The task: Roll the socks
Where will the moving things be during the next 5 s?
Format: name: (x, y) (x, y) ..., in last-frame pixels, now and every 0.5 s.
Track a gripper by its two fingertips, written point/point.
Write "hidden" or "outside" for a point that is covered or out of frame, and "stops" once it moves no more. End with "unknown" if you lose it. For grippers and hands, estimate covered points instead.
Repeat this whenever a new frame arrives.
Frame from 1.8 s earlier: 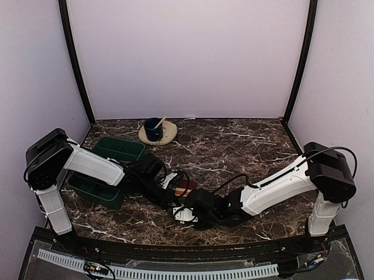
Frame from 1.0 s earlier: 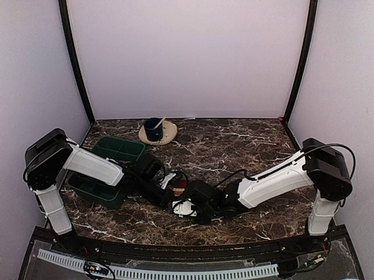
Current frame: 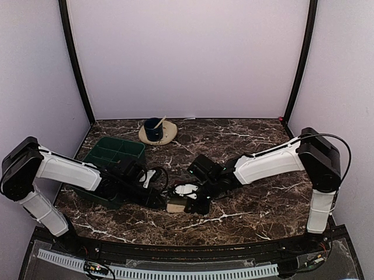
striped beige and red socks: (179, 199) (178, 201) (179, 205) (181, 209) (182, 210) (183, 211) (184, 212) (185, 213) (186, 214) stops
left gripper: (164, 208)/(167, 204) (161, 204)/(164, 200) (166, 213)/(170, 209) (172, 222)/(175, 218) (175, 225)/(178, 222) (177, 227)/(180, 224) (179, 228)/(182, 225) stops
right gripper: (185, 212)/(187, 208) (182, 214)/(186, 215) (184, 218)/(187, 219) (186, 220)/(190, 222) (187, 221)/(191, 222) (188, 222)/(192, 223) (189, 222)/(193, 223) (190, 222)/(194, 222) (194, 220)/(198, 221) (197, 214)/(201, 216) (203, 205)/(206, 208)

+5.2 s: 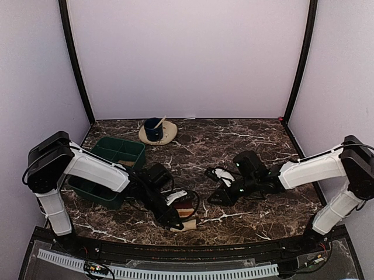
left gripper: (180, 229)/(183, 226) (180, 230)/(183, 227) (179, 231)/(183, 228) (179, 231)/(183, 228) (178, 230)/(182, 227) (176, 226)/(180, 223) (174, 223)/(178, 220) (173, 221)/(176, 217) (171, 220)/(175, 216) (172, 224)/(175, 220) (175, 231)/(178, 228)
right gripper: (207, 200)/(211, 203) (201, 221)/(202, 217) (192, 231)/(193, 226) (192, 234)/(193, 229) (190, 234)/(191, 229) (188, 232)/(190, 227) (187, 230)/(188, 225) (186, 228)/(188, 225) (186, 227)/(189, 227) (187, 226)/(190, 228) (188, 227)/(192, 229)

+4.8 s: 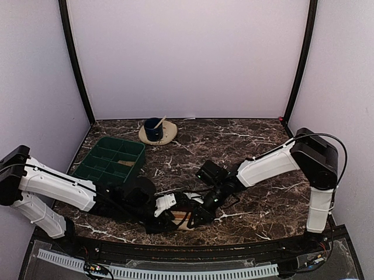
right gripper: (188, 226)/(191, 228) (189, 228)/(193, 229) (190, 228)/(194, 230) (191, 229)/(195, 230) (192, 229)/(197, 230) (199, 225)/(203, 228) (205, 222)/(208, 223) (200, 231)/(201, 226) (194, 239)/(195, 233) (192, 239)/(193, 234) (190, 237)/(192, 232)

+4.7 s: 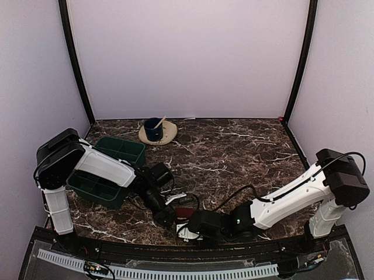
left gripper: (176, 230)/(180, 228) (171, 224)/(175, 221) (165, 218)/(169, 215) (160, 212)/(164, 209) (165, 221)/(168, 217) (174, 231)/(178, 227) (176, 232)/(180, 227) (176, 231)/(181, 226) (177, 230)/(183, 225) (180, 228)/(185, 225) (181, 228)/(185, 225)
right gripper: (191, 239)/(192, 234) (190, 236)/(191, 231) (189, 232)/(190, 228) (188, 229)/(189, 225) (186, 226)/(190, 228) (189, 226)/(193, 228) (190, 227)/(194, 228) (191, 228)/(195, 229) (193, 228)/(197, 230) (197, 227)/(201, 229) (204, 223)/(208, 225)

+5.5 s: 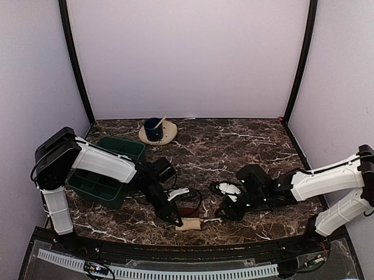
left gripper: (179, 226)/(183, 224) (177, 226)/(181, 224) (177, 227)/(181, 225) (176, 228)/(181, 226) (176, 228)/(181, 226) (172, 222)/(176, 219) (169, 214)/(172, 211) (173, 223)/(177, 220) (177, 226)/(181, 223) (179, 228)/(185, 224) (182, 228)/(188, 224)
right gripper: (214, 213)/(217, 217) (202, 228)/(203, 224) (195, 231)/(196, 227) (193, 232)/(194, 227) (193, 231)/(194, 226) (193, 225)/(194, 221) (194, 222)/(197, 224) (195, 222)/(199, 223) (195, 223)/(199, 224) stops

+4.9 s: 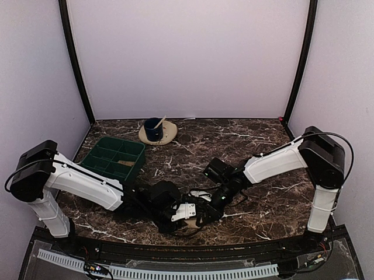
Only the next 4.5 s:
striped beige and red socks: (191, 218) (192, 218) (193, 217) (193, 217) (190, 220) (186, 223) (184, 225) (182, 225) (180, 226) (179, 225)
left gripper: (181, 228)/(188, 224) (183, 228)/(189, 224) (184, 226)/(190, 222) (185, 224)/(189, 221) (182, 226)/(186, 223) (179, 228)/(183, 225) (178, 230)/(182, 226) (177, 230)/(181, 227) stops
right gripper: (196, 225)/(201, 226) (198, 225)/(202, 226) (201, 223)/(205, 224) (206, 216)/(210, 219) (205, 215)/(209, 217) (200, 222)/(204, 221) (195, 229)/(197, 225) (192, 231)/(193, 226) (189, 230)/(190, 225) (187, 228)/(189, 223)

